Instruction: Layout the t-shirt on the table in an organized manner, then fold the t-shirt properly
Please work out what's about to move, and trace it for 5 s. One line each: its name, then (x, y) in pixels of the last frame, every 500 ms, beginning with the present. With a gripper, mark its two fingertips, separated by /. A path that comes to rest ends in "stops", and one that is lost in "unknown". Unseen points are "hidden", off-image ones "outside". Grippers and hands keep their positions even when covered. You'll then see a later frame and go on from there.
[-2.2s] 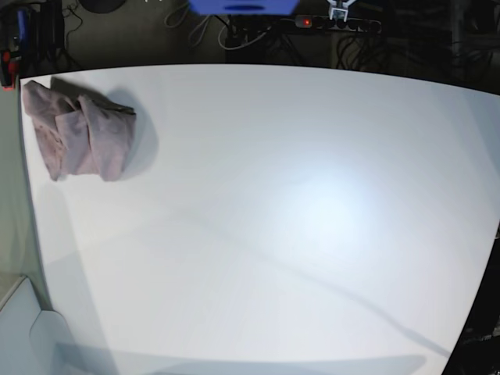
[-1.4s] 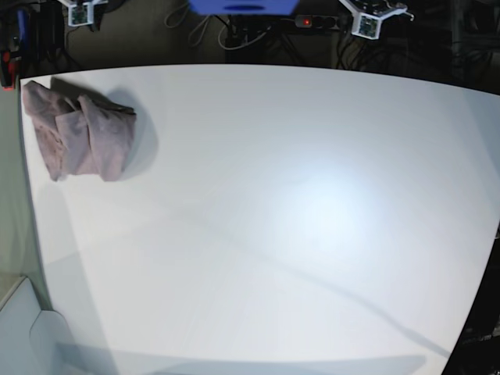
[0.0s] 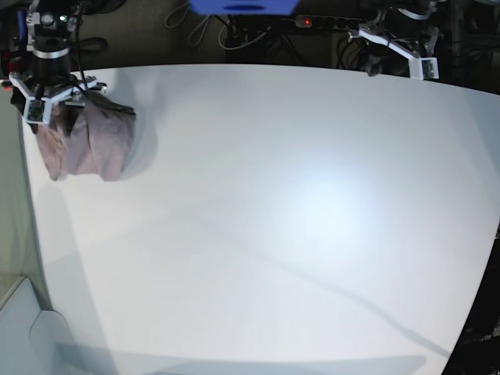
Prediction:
mauve t-shirt: (83, 133) (85, 138) (88, 142) (84, 180) (89, 271) (184, 298) (234, 283) (219, 270) (203, 257) (200, 255) (200, 255)
robot's left gripper: (390, 72)/(368, 73) (389, 74)/(368, 76) (389, 73)/(367, 74) (389, 73)/(368, 74) (393, 69)/(372, 70) (417, 69)/(396, 71) (430, 68)/(410, 73) (432, 71)/(412, 75) (432, 81)/(412, 85) (433, 94)/(413, 99) (433, 94)/(412, 99)
robot's right gripper: (69, 134)/(41, 131) (77, 138)/(49, 136) (75, 139)/(74, 139) (52, 259)/(50, 259) outside outside outside outside outside (181, 262)/(154, 263) (256, 179)/(233, 187)

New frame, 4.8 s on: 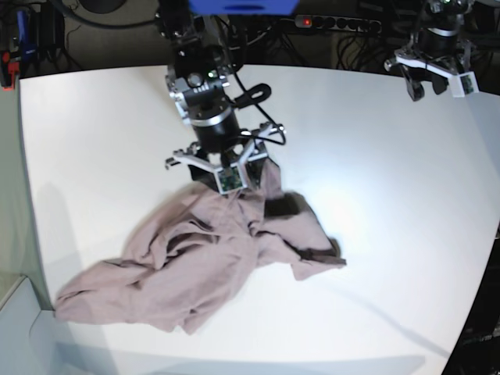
mauve t-shirt: (200, 255) (200, 255) (200, 255) (201, 253) (196, 242) (190, 231) stops
robot's left gripper: (433, 94)/(412, 99) (433, 94)/(412, 99) (433, 100)/(413, 105) (426, 103)/(406, 109) (428, 114)/(408, 120) (431, 132)/(411, 138) (457, 215)/(425, 224) (409, 266)/(371, 270) (364, 277)/(329, 261) (350, 287)/(322, 261) (352, 275)/(327, 252)
robot's right gripper: (252, 192)/(226, 199) (258, 183)/(235, 191) (231, 193)/(208, 199) (215, 200)/(215, 200) (80, 223)/(79, 222) (17, 165)/(17, 164) (36, 138)/(31, 135) (36, 130)/(31, 126) stops

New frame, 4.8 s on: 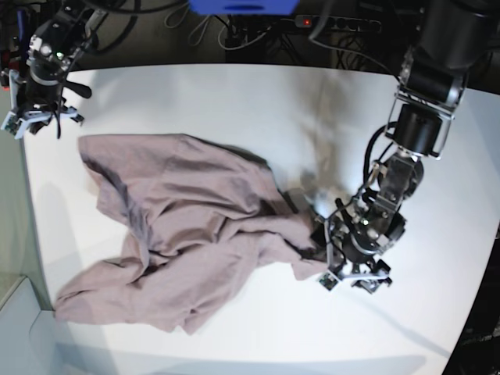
mauve t-shirt: (190, 231) (190, 231) (219, 244) (248, 256) (257, 259) (259, 259) (259, 259) (261, 258) (268, 254) (299, 232) (337, 203)
robot's left gripper: (350, 280)/(323, 254) (331, 275)/(330, 274) outside outside (395, 361)/(374, 352) (411, 298)/(408, 297) (356, 198)/(351, 196) (330, 210)/(330, 210) (354, 198)/(354, 198) (427, 157)/(427, 157) (480, 124)/(480, 124)
robot's right gripper: (35, 132)/(30, 128) (35, 132)/(30, 128) (31, 127)/(26, 123) (31, 123)/(26, 119) (33, 119)/(28, 116) (33, 119)/(29, 115) (33, 120)/(31, 119) (33, 118)/(32, 117) (33, 115)/(32, 114) (37, 145)/(36, 144) (113, 218)/(112, 218)

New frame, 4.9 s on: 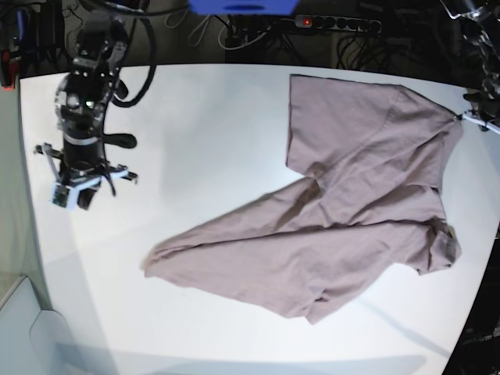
mauve t-shirt: (337, 203) (337, 203) (337, 203) (324, 202) (301, 199) (293, 197) (311, 183) (329, 169) (337, 156) (337, 156) (312, 177)
robot's left gripper: (481, 128)/(481, 128) (498, 127)/(498, 127) (416, 151)/(416, 151) (405, 134)/(405, 134) (437, 146)/(436, 146) (403, 183)/(403, 183) (326, 151)/(325, 151) (420, 125)/(420, 125) (433, 146)/(433, 146) (430, 126)/(430, 126) (439, 128)/(438, 128)
robot's right gripper: (88, 207)/(86, 206) (160, 243)/(159, 243) (178, 275)/(177, 274) (159, 260)/(158, 259) (100, 217)/(99, 217) (91, 197)/(89, 197) (97, 199)/(95, 199) (106, 221)/(105, 221) (231, 228)/(230, 229) (250, 234)/(249, 234) (197, 239)/(196, 240)

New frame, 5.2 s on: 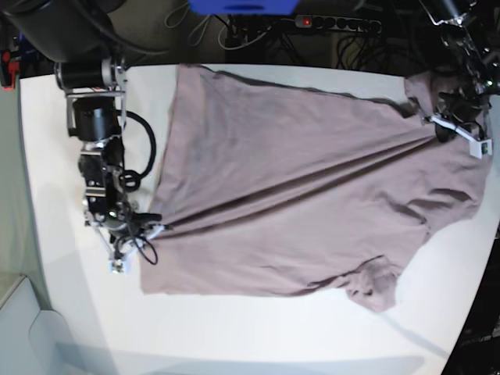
mauve t-shirt: (302, 185) (309, 177) (309, 177) (326, 170) (344, 164) (344, 164) (344, 164) (334, 172) (340, 170) (342, 168) (348, 166)
robot's left gripper: (439, 136)/(439, 136) (436, 144)/(436, 144) (402, 141)/(402, 141) (406, 157)/(406, 157) (442, 208)/(442, 208) (395, 164)/(395, 164) (383, 140)/(383, 140) (418, 161)/(418, 161) (385, 238)/(385, 238) (364, 173)/(364, 173) (399, 151)/(399, 151)
robot's right gripper: (141, 238)/(140, 238) (117, 228)/(116, 228) (204, 227)/(203, 227) (194, 198)/(193, 198) (252, 124)/(251, 124) (231, 203)/(230, 203) (277, 229)/(276, 229) (216, 227)/(216, 227) (203, 161)/(202, 161) (231, 180)/(230, 181) (267, 237)/(266, 238)

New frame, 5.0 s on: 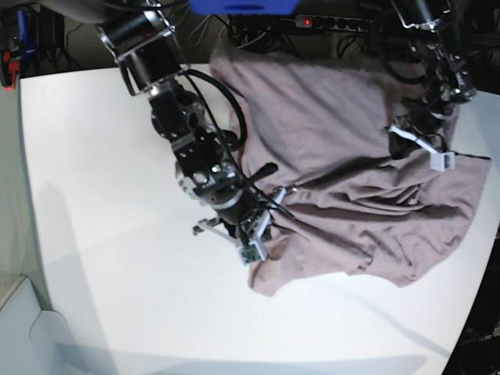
mauve t-shirt: (348, 166) (375, 172) (360, 171) (348, 170) (348, 170) (349, 171) (335, 181) (324, 181) (313, 181) (287, 178) (256, 173)
robot's left gripper: (399, 151)/(399, 151) (442, 154)/(442, 154) (434, 155)/(434, 155) (379, 225)/(379, 225) (354, 150)/(354, 150) (389, 141)/(389, 141) (407, 206)/(407, 206) (396, 204)/(396, 204) (384, 146)/(384, 146) (390, 190)/(390, 190) (340, 258)/(340, 258)
robot's right gripper: (267, 237)/(266, 238) (289, 221)/(288, 222) (259, 206)/(258, 206) (175, 175)/(174, 175) (216, 248)/(215, 248) (236, 235)/(235, 235) (163, 160)/(163, 161) (189, 174)/(188, 174) (225, 216)/(224, 216) (175, 186)/(174, 186) (166, 139)/(165, 139)

